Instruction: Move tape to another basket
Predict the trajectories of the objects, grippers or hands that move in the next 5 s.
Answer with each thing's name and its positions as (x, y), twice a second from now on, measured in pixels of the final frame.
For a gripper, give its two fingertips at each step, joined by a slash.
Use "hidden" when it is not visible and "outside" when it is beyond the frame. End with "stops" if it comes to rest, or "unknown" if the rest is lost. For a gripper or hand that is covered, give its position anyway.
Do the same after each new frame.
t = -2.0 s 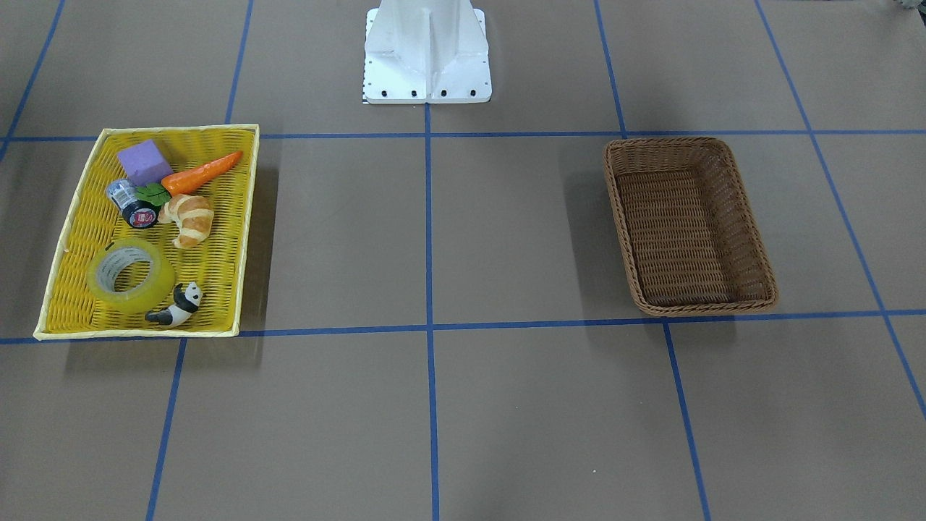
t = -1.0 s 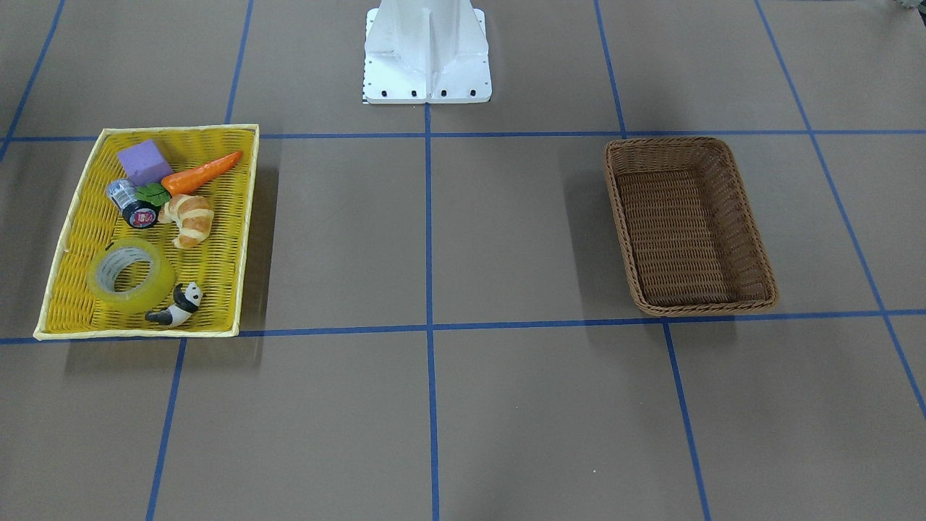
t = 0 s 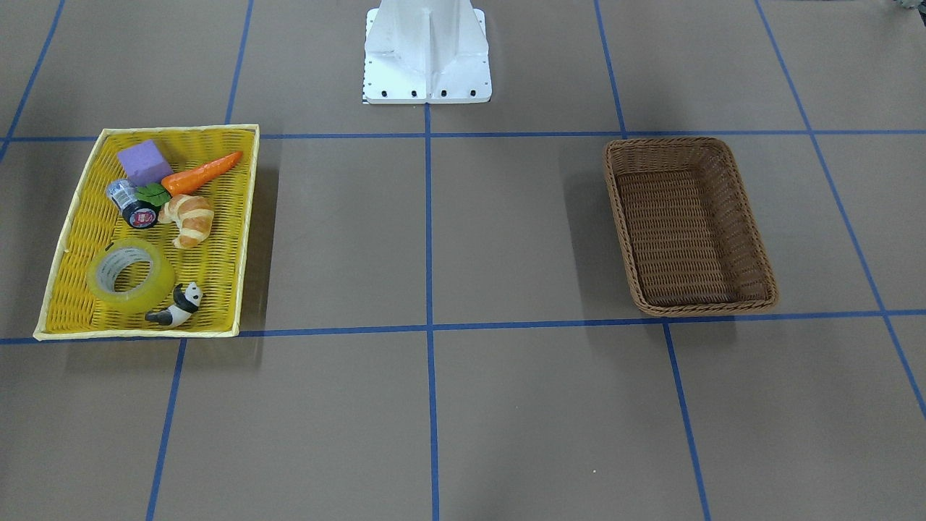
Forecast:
yellow tape roll: (132, 275) (132, 275) (132, 275) (132, 275) (132, 275) (132, 275) (131, 273) (127, 263) (123, 254) (214, 217) (306, 173)
robot's left gripper: outside outside outside outside outside outside outside outside outside outside (882, 225)/(856, 212)
robot's right gripper: outside (2, 216)/outside (85, 236)/(28, 259) (104, 260)/(47, 282) (126, 262)/(72, 286) (130, 266)/(79, 288) (126, 271)/(93, 286) (110, 273)/(97, 280) (119, 253)/(105, 260) (206, 231)/(194, 238) (297, 186)/(289, 194)

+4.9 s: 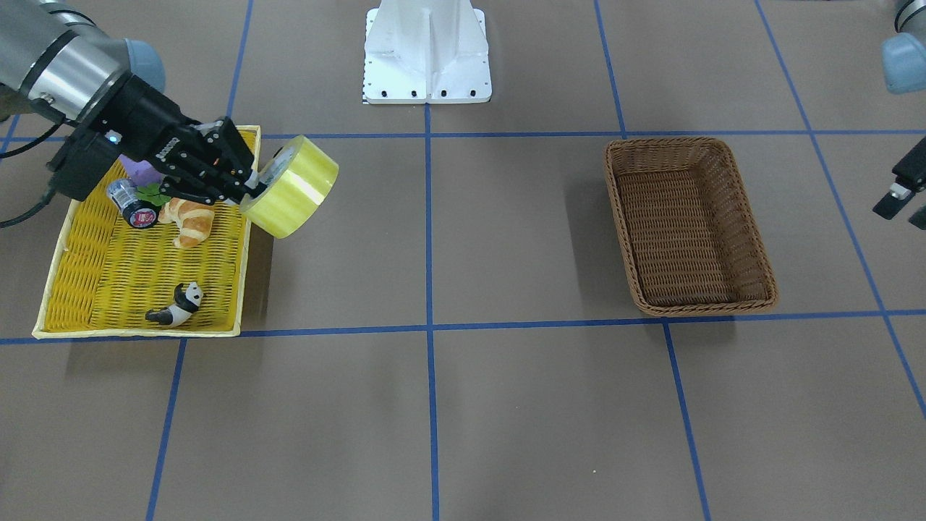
yellow tape roll: (291, 187) (364, 120) (415, 80) (443, 64) (461, 55) (465, 55) (465, 58) (469, 61) (476, 64) (485, 71) (513, 90)
robot's left gripper: (913, 226)/(880, 215) (771, 204)/(772, 183) (624, 150)/(643, 115) (541, 102)/(560, 62) (516, 91)/(532, 53) (488, 83)/(502, 49) (480, 73)/(495, 39) (478, 70)/(491, 38) (474, 64)/(481, 46) (478, 54)/(481, 45) (504, 88)/(506, 79)
robot's right gripper: (277, 198)/(268, 205) (360, 136)/(353, 146) (408, 101)/(402, 111) (441, 83)/(435, 94) (452, 76)/(446, 86) (454, 78)/(448, 88) (456, 81)/(450, 91) (457, 80)/(451, 89) (461, 73)/(448, 91) (459, 58)/(434, 97) (431, 73)/(405, 112)

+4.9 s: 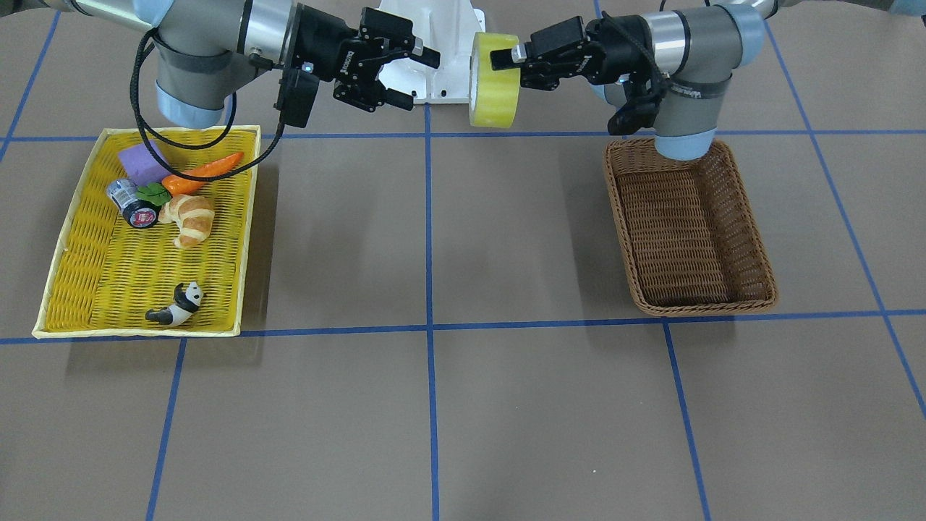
yellow tape roll: (495, 80) (579, 128) (662, 177) (723, 211) (739, 223) (736, 231) (708, 232) (695, 232) (683, 233) (676, 233) (676, 233)
robot's left gripper: (491, 71)/(493, 62) (569, 150)/(567, 143) (660, 190)/(654, 183) (710, 208)/(702, 202) (729, 219)/(719, 213) (707, 225)/(695, 221) (686, 225)/(674, 223) (715, 228)/(672, 222) (802, 223)/(749, 214) outside/(915, 202) outside
robot's right gripper: (443, 64)/(418, 103) (354, 132)/(326, 171) (231, 234)/(181, 261) (138, 272)/(62, 294) (49, 266)/outside (8, 232)/outside (15, 226)/outside outside outside outside outside

